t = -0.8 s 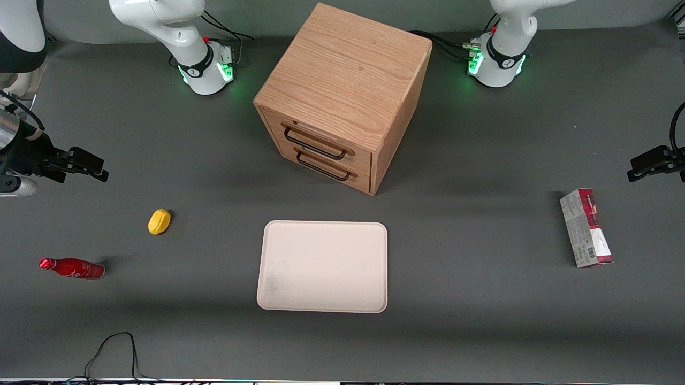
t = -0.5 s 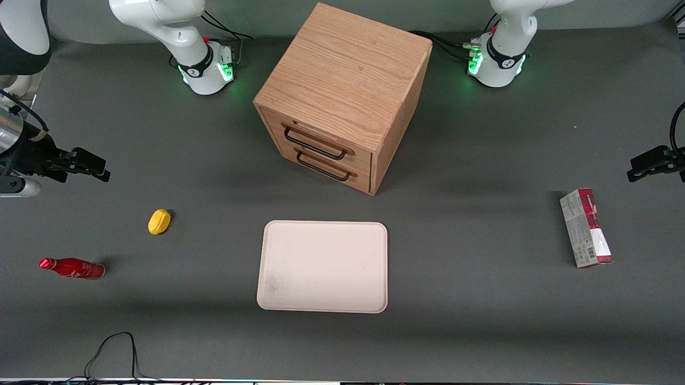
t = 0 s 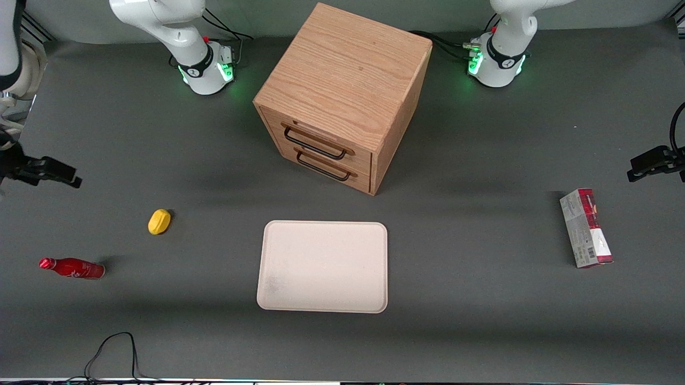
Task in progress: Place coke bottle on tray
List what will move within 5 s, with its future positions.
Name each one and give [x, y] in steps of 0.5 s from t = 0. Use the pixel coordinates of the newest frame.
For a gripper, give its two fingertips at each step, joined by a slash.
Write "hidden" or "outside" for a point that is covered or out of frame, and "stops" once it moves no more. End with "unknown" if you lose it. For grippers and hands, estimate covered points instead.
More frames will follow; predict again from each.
red coke bottle: [74, 268] [74, 268] [74, 268] [74, 268] [74, 268] [104, 268] [145, 266] [184, 266] [217, 275] [250, 285] [265, 289]
left gripper: [81, 184]/[75, 170] [60, 225]/[56, 214] [60, 250]/[57, 239] [71, 260]/[70, 249] [68, 265]/[67, 256] [94, 266]/[94, 257] [133, 266]/[134, 257] [172, 268]/[174, 259] [213, 277]/[215, 268] [255, 287]/[257, 277] [250, 275]/[252, 264]

